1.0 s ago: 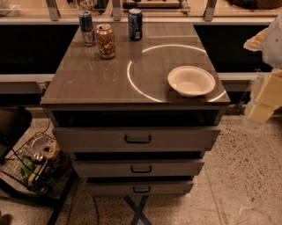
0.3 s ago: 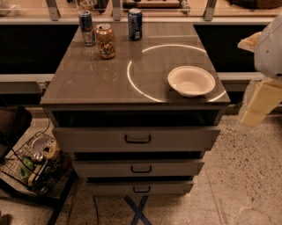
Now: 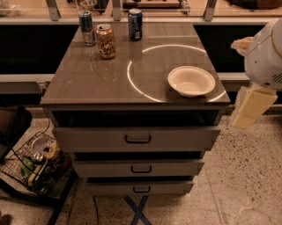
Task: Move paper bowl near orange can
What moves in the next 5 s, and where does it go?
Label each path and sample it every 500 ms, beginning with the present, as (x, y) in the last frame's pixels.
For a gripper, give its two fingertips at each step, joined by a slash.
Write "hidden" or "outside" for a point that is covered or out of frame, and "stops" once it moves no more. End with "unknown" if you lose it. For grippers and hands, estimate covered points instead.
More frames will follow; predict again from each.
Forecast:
white paper bowl: (191, 81) (191, 81) (191, 81) (191, 81) (191, 81) (191, 81) (191, 81) (191, 81) (190, 78) (190, 75) (190, 67)
robot gripper: (232, 46)/(234, 127) (216, 54)/(213, 132) (210, 58)/(201, 130) (212, 55)/(202, 127) (210, 54)/(201, 126) (203, 53)/(198, 122) (196, 59)/(197, 112) (195, 72)/(195, 100) (192, 82)/(193, 91) (192, 80)/(194, 89) (193, 73)/(195, 82)

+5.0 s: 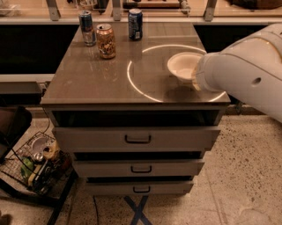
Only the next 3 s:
white paper bowl: (190, 67) (182, 45) (164, 32) (150, 38) (137, 44) (132, 47) (131, 49)
robot gripper: (193, 73)/(195, 82) (186, 51)/(188, 60) (170, 36)/(172, 45) (157, 40)/(158, 49) (145, 45)/(146, 53) (140, 47)/(142, 55) (139, 48)/(141, 56)

